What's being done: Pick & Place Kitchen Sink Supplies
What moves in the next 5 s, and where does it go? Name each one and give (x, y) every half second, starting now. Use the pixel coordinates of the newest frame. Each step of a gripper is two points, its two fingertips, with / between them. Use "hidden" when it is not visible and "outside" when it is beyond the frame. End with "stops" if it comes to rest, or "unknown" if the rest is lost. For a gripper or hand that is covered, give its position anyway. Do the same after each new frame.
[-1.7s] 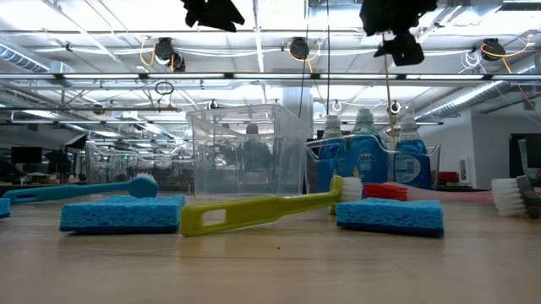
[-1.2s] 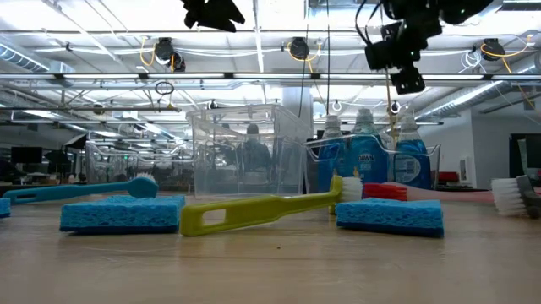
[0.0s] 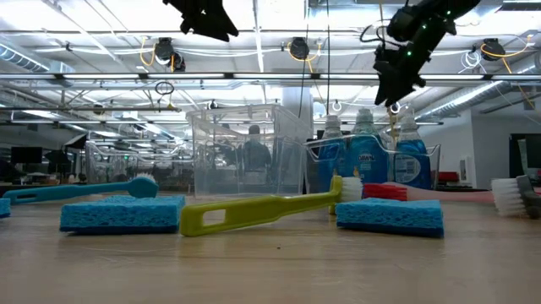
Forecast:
robot's right gripper: (376, 103)/(385, 105) (374, 115)/(383, 119) (380, 117)/(387, 121) (380, 126)/(389, 131) (377, 128)/(386, 137) (375, 132)/(384, 143) (373, 133)/(381, 142) (374, 134)/(381, 142) (376, 135)/(382, 142) stops

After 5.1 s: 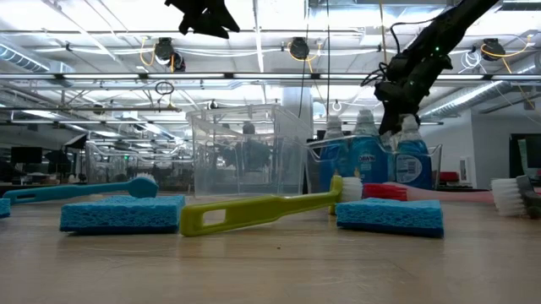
robot's left gripper: (230, 36)/(239, 29) (230, 36)/(239, 29) (230, 36)/(239, 29) (230, 36)/(239, 29) (229, 37)/(238, 30) (221, 42)/(228, 34) (207, 15)/outside outside outside (171, 9)/outside (164, 18)/(173, 2)
robot's right gripper: (381, 133)/(384, 136) (376, 121)/(379, 124) (375, 126)/(376, 127) (374, 125)/(375, 126) (377, 90)/(380, 90) (397, 28)/(398, 42) outside/(416, 20) (463, 5)/(450, 37) (488, 123)/(479, 133) (469, 148)/(460, 154) (473, 166)/(459, 167)

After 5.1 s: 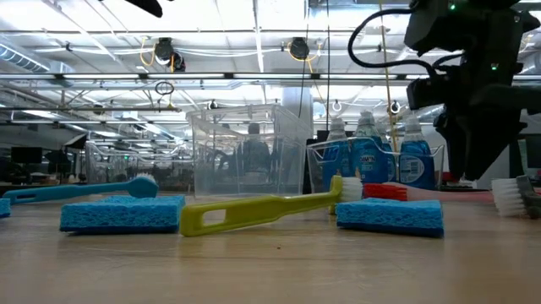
red dish brush: (450, 194) (450, 194) (450, 189) (444, 148) (415, 59) (367, 19) (333, 24) (330, 34) stops
robot's left gripper: (164, 18)/(174, 1) (164, 17)/outside (165, 17)/outside (165, 16)/outside (174, 10)/outside outside outside (300, 6)/outside (308, 22)/outside (320, 13)/outside (323, 6)/(325, 1)
robot's right gripper: (473, 171)/(459, 171) (484, 203)/(470, 200) (481, 200)/(475, 199) (460, 161)/(460, 162) (381, 27)/(380, 32) outside outside/(315, 2) (315, 5)/(314, 9) (315, 2)/(315, 6) (315, 5)/(314, 9) (315, 5)/(314, 10)

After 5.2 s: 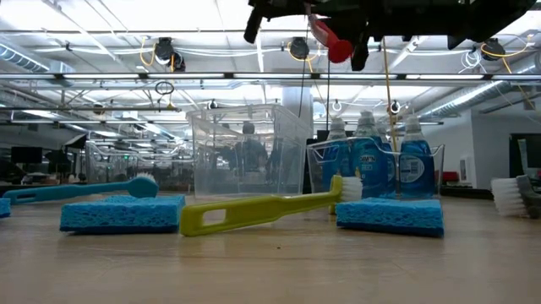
red dish brush: (327, 35) (249, 41) (242, 51) (235, 61) (231, 73) (237, 94) (242, 113) (247, 131) (251, 145) stops
robot's left gripper: (316, 11)/(318, 6) (251, 27)/(254, 25) (243, 40)/(245, 37) (234, 85)/(237, 83) (240, 95)/(244, 92) (257, 116)/(260, 113) (236, 130)/(243, 128) (239, 129)/(247, 126) (221, 61)/(227, 56) outside (159, 14)/(163, 7)
robot's right gripper: (317, 5)/(315, 15) (336, 10)/(331, 33) (349, 9)/(344, 32) (354, 15)/(350, 38) stops

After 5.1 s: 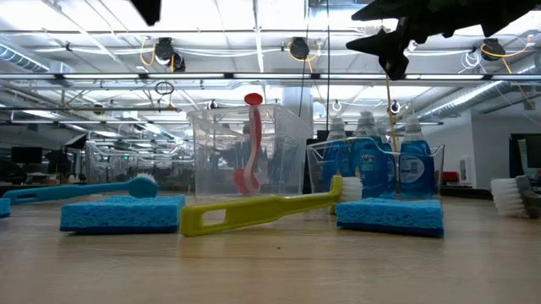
blue dish brush: (83, 189) (83, 189) (83, 189) (83, 189) (83, 189) (83, 189) (83, 189) (83, 189) (77, 190) (73, 160) hidden
robot's left gripper: (145, 29)/(148, 24) (107, 83)/(110, 83) (107, 89)/(112, 88) (105, 115)/(114, 112) (102, 151)/(116, 146) (80, 175)/(96, 174) (80, 190)/(95, 191) (72, 205)/(88, 209) (69, 207)/(74, 208) (61, 182)/(62, 182) (132, 57)/(132, 55)

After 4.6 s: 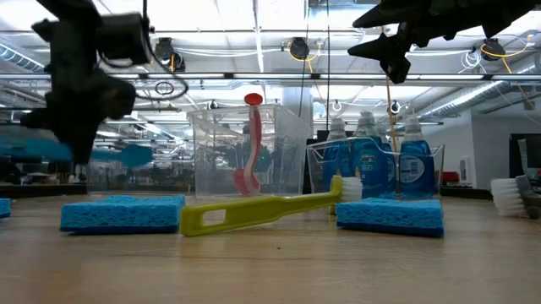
blue dish brush: (73, 153) hidden hidden (211, 2) (234, 22) (251, 56) (246, 87) (240, 94) (241, 102) (247, 113) (258, 131)
robot's left gripper: (71, 165)/(72, 165) (150, 24)/(150, 21) outside outside (236, 16)/(237, 15) (259, 70)/(261, 69) (241, 96)/(243, 95) (245, 104)/(247, 103) (245, 109)/(247, 108) (239, 114)/(241, 113) (250, 129)/(254, 127)
robot's right gripper: (357, 22)/(353, 46) (357, 23)/(353, 46) (357, 23)/(353, 46) (356, 24)/(353, 47) (353, 29)/(351, 50) (353, 29)/(351, 50) (354, 29)/(351, 50) (354, 30)/(351, 51) stops

